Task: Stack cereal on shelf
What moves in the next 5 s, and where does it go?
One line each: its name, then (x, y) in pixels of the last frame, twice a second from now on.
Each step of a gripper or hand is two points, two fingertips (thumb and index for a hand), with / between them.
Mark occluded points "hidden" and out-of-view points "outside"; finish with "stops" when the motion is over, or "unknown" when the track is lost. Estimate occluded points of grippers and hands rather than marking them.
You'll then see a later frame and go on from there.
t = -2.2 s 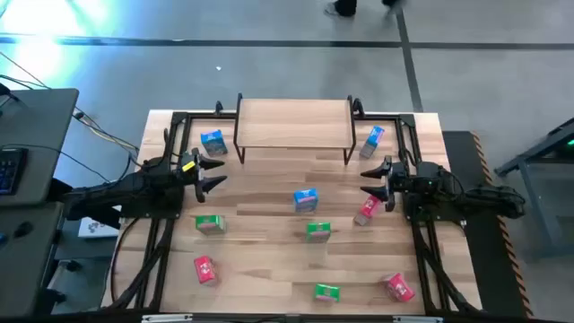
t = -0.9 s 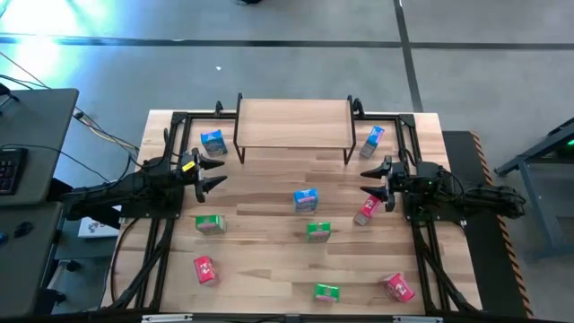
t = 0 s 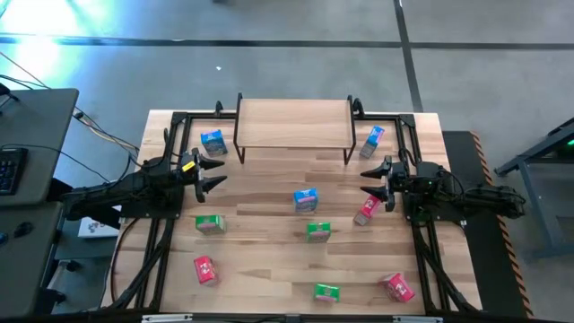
robot's left gripper: (225, 165)/(227, 178) (225, 164)/(227, 177) (225, 163)/(227, 176) (223, 157)/(226, 169) (211, 139)/(217, 151) (206, 131)/(215, 144) (203, 128)/(209, 141) (201, 124)/(208, 141) (205, 124)/(212, 143) (208, 126)/(214, 144) (210, 134)/(215, 145)

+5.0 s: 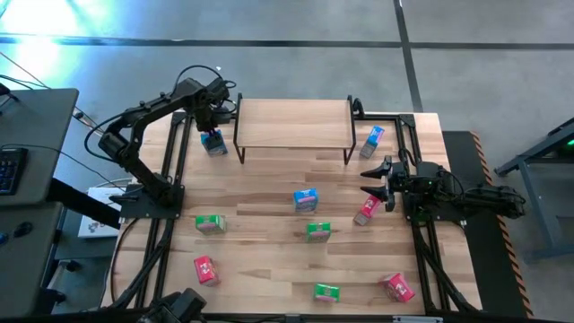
blue cereal box: (213, 143) (213, 143) (213, 144) (209, 142) (206, 129) (218, 111) (233, 93) (248, 93) (253, 100) (254, 103) (254, 105)
hand on the left: outside outside outside outside outside outside outside (189, 320)/(185, 310) (198, 320)/(193, 309) (201, 319)/(196, 308) (202, 318)/(198, 307)
robot's left gripper: (210, 134)/(215, 145) (211, 136)/(214, 144) (211, 137)/(213, 143) (207, 136)/(209, 141) (197, 124)/(200, 130) (204, 102)/(207, 109) (221, 87)/(223, 95) (240, 88)/(241, 95) (245, 95)/(246, 102) stops

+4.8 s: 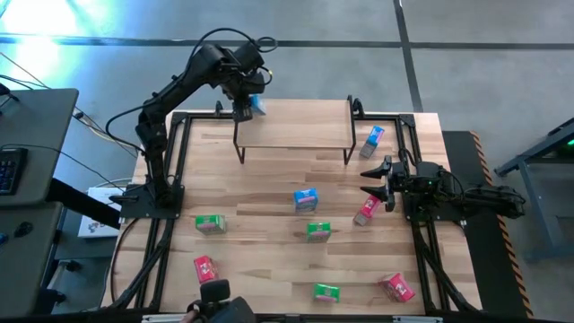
hand on the left: (201, 319)/(196, 308) (204, 317)/(199, 306) (205, 316)/(200, 304) (206, 313)/(201, 297) (203, 311)/(198, 295) (199, 310)/(195, 293) outside outside outside outside outside
robot's left gripper: (245, 100)/(247, 106) (248, 101)/(249, 108) (248, 101)/(249, 109) (249, 95)/(251, 107) (248, 93)/(250, 105) (249, 82)/(252, 95) (244, 75)/(249, 88) (249, 85)/(251, 99) (263, 117)/(262, 133) (276, 128)/(279, 143) (277, 129)/(284, 142)

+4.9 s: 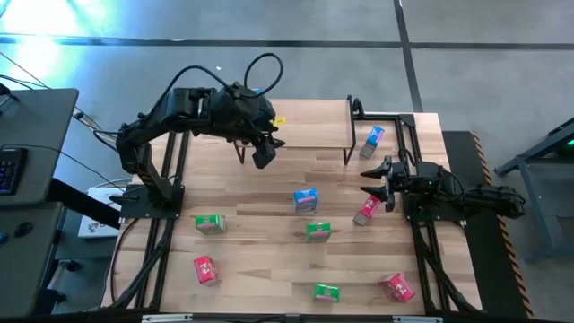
robot's left gripper: (277, 130)/(283, 143) (276, 130)/(284, 140) (275, 129)/(284, 139) (274, 128)/(282, 139) (267, 126)/(274, 138) (240, 118)/(247, 131) (224, 114)/(231, 127) (225, 122)/(231, 137) (225, 141)/(231, 156) (229, 157)/(234, 171) (228, 162)/(233, 175)
robot's right gripper: (360, 188)/(360, 175) (363, 181)/(361, 170) (385, 164)/(381, 152) (375, 165)/(374, 152) (361, 174)/(359, 159) (343, 201)/(339, 186) (327, 214)/(325, 198) (321, 224)/(320, 208) (321, 230)/(320, 214) (321, 232)/(320, 217) (321, 236)/(320, 221)

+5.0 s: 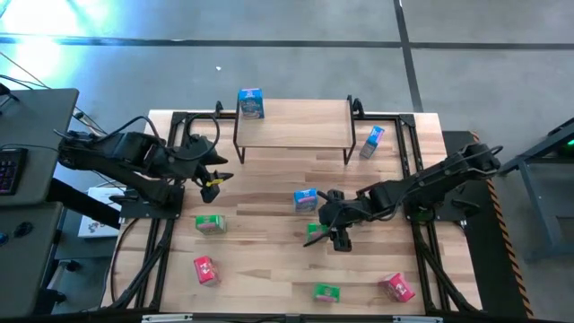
green cereal box: (318, 231) (318, 233) (313, 231) (304, 206) (304, 150) (310, 95) (312, 72) (306, 85) (300, 98) (298, 106) (299, 109)
hand on the right: outside outside outside outside outside outside (374, 321)/(379, 311) (361, 321)/(365, 312) (349, 321)/(352, 313) (342, 321)/(345, 312) (340, 320)/(343, 310)
robot's left gripper: (228, 162)/(233, 175) (228, 162)/(233, 175) (228, 162)/(233, 175) (228, 155)/(234, 168) (233, 130)/(240, 142) (231, 103)/(241, 113) (233, 98)/(244, 106) stops
robot's right gripper: (321, 236)/(320, 221) (321, 237)/(321, 225) (314, 235)/(314, 226) (308, 211)/(309, 202) (307, 154)/(309, 145) (316, 98)/(320, 89) (317, 75)/(321, 65) (307, 90)/(309, 80) (301, 106)/(302, 97) (303, 113)/(304, 104) (302, 114)/(302, 105)

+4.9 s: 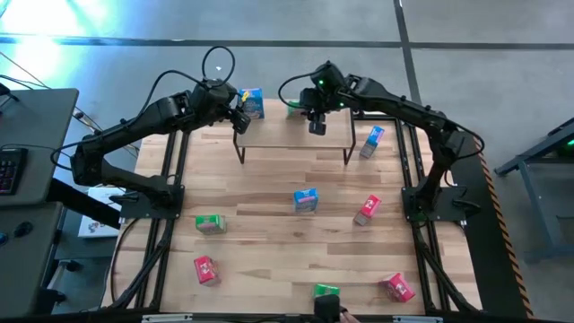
hand on the right: (340, 320)/(343, 310) (341, 319)/(343, 306) (341, 317)/(340, 302) (340, 316)/(338, 299) (340, 315)/(336, 296) (340, 315)/(337, 295) (343, 314)/(340, 293) (347, 314)/(344, 292) (350, 313)/(347, 290) (362, 316)/(361, 295) (371, 319)/(375, 303)
robot's right gripper: (301, 114)/(302, 106) (302, 114)/(303, 104) (300, 113)/(301, 101) (301, 110)/(302, 98) (300, 108)/(301, 95) (300, 110)/(300, 96) (301, 108)/(302, 92) (305, 107)/(305, 91) (305, 107)/(306, 88) (312, 99)/(315, 80) (322, 106)/(326, 88)

